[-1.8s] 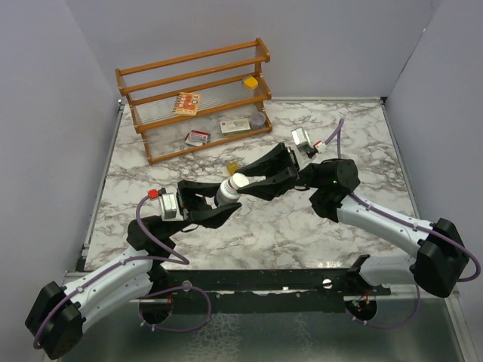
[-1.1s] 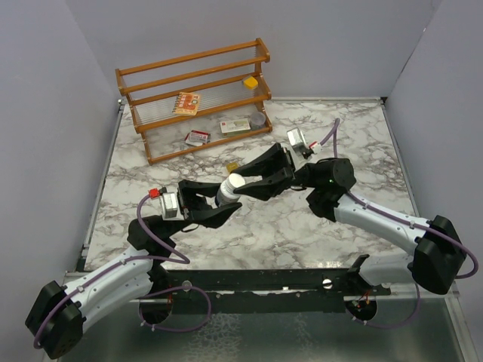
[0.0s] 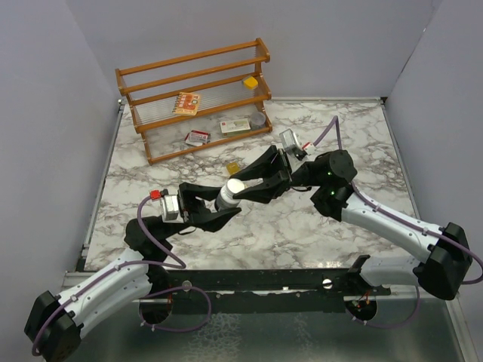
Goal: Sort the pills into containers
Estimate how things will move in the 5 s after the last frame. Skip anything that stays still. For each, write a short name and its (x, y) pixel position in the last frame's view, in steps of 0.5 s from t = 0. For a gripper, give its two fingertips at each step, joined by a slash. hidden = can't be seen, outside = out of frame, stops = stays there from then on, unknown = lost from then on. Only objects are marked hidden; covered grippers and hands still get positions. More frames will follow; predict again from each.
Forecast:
white pill bottle: (229, 195) (228, 195) (227, 194) (228, 188) (226, 182) (224, 184) (216, 191) (216, 188) (220, 183) (224, 178) (226, 173)
robot's left gripper: (235, 188)/(240, 206) (232, 189)/(238, 207) (232, 186)/(239, 205) (233, 181)/(240, 199) (229, 173)/(238, 189) (228, 175)/(237, 192) (220, 182)/(229, 200) (222, 177)/(232, 195) (224, 173)/(234, 191) (229, 169)/(239, 186) (228, 166)/(239, 181)
robot's right gripper: (233, 195)/(230, 181) (234, 196)/(231, 182) (234, 195)/(230, 181) (233, 189)/(231, 175) (231, 181)/(230, 167) (230, 182)/(229, 169) (231, 189)/(229, 176) (230, 186)/(227, 173) (230, 183)/(227, 169) (228, 177)/(228, 165) (227, 172)/(229, 161)

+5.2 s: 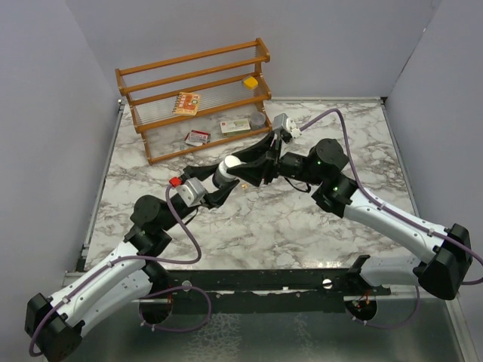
white pill bottle: (226, 171) (224, 163) (222, 156) (223, 153) (224, 151) (226, 150) (230, 151) (236, 154) (237, 157) (224, 157) (227, 184)
robot's left gripper: (228, 164)/(239, 179) (225, 157)/(238, 170) (223, 149)/(237, 160) (221, 147)/(236, 156) (221, 145)/(237, 154) (222, 145)/(238, 153) (230, 146)/(245, 156) (229, 146)/(245, 156) (233, 150)/(248, 161) (222, 148)/(237, 158) (227, 176)/(237, 193)
robot's right gripper: (227, 170)/(230, 159) (223, 161)/(229, 151) (218, 151)/(227, 143) (215, 148)/(226, 142) (216, 143)/(228, 139) (217, 144)/(229, 139) (218, 148)/(238, 140) (215, 152)/(243, 140) (223, 157)/(254, 141) (247, 163)/(278, 143) (274, 198)/(290, 163)

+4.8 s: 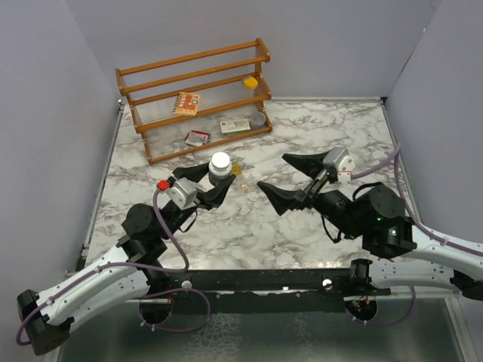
white pill bottle: (220, 168) (239, 207) (241, 227) (241, 231) (241, 231) (240, 227) (239, 216) (237, 194) (234, 182) (230, 176) (214, 167)
robot's left gripper: (221, 161)/(235, 174) (248, 204)/(250, 223) (252, 223)/(249, 244) (253, 226)/(248, 247) (253, 226)/(249, 247) (252, 225)/(248, 246) (247, 208)/(249, 229) (243, 183)/(251, 200) (234, 174)/(246, 188) (233, 168)/(245, 182) (213, 158)/(228, 169)
robot's right gripper: (258, 181)/(281, 155) (266, 228)/(271, 186) (252, 241)/(251, 203) (239, 244)/(236, 216) (239, 241)/(237, 218) (238, 238)/(237, 219) (235, 221)/(236, 204) (227, 193)/(234, 178) (225, 182)/(234, 170) (226, 178)/(236, 167) (230, 187)/(247, 167)

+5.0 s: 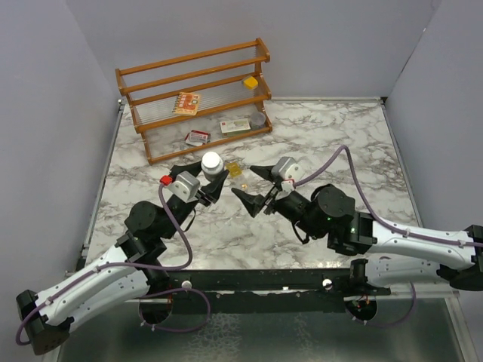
white pill bottle: (213, 166) (236, 189) (244, 214) (245, 219) (245, 218) (244, 217) (243, 214) (246, 200) (259, 180) (281, 163) (285, 174)
robot's left gripper: (213, 158)/(228, 169) (239, 178)/(248, 194) (256, 214)/(255, 235) (257, 215)/(255, 236) (258, 215)/(256, 236) (258, 214)/(256, 235) (251, 204)/(252, 236) (247, 187)/(256, 221) (218, 179)/(239, 203) stops
robot's right gripper: (232, 187)/(249, 166) (255, 194)/(266, 171) (249, 226)/(252, 198) (240, 229)/(242, 205) (240, 227)/(242, 207) (238, 227)/(240, 206) (237, 221)/(241, 202) (239, 202)/(247, 186) (248, 180)/(261, 170) (276, 157)/(288, 154) (278, 169)/(289, 165)

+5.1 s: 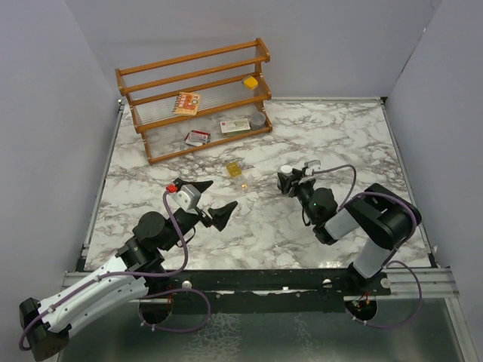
white pill bottle: (286, 175) (286, 179) (287, 183) (288, 187) (288, 188) (288, 188) hidden hidden hidden hidden hidden
robot's left gripper: (214, 182)/(237, 201) (216, 182)/(239, 201) (216, 181)/(238, 200) (213, 180)/(236, 200) (212, 180)/(235, 199) (209, 179)/(234, 196) (210, 183)/(235, 195) (199, 166)/(223, 171) (212, 157)/(234, 163) (212, 157)/(231, 161) (217, 166)/(229, 168)
robot's right gripper: (280, 172)/(291, 168) (279, 179)/(290, 176) (280, 183)/(292, 180) (280, 187)/(295, 184) (279, 196)/(303, 189) (281, 183)/(310, 181) (266, 144)/(268, 143) (253, 156)/(254, 155) (251, 158)/(254, 157) (253, 158)/(256, 158) (256, 166)/(257, 165)

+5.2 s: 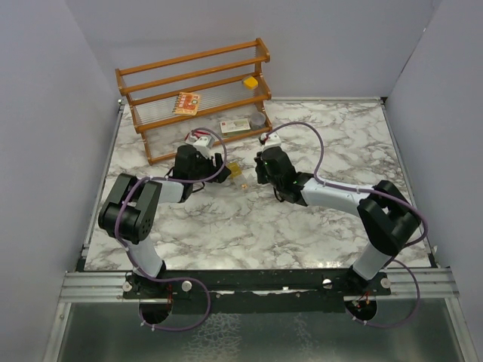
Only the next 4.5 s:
robot's right gripper: (256, 169)/(257, 168) (256, 169)/(257, 169) (256, 170)/(257, 170) (256, 175)/(257, 175) (252, 177)/(254, 177) (246, 176)/(248, 176) (240, 185)/(241, 184) (234, 185)/(235, 185) (235, 183)/(236, 183) (237, 184)/(239, 184)

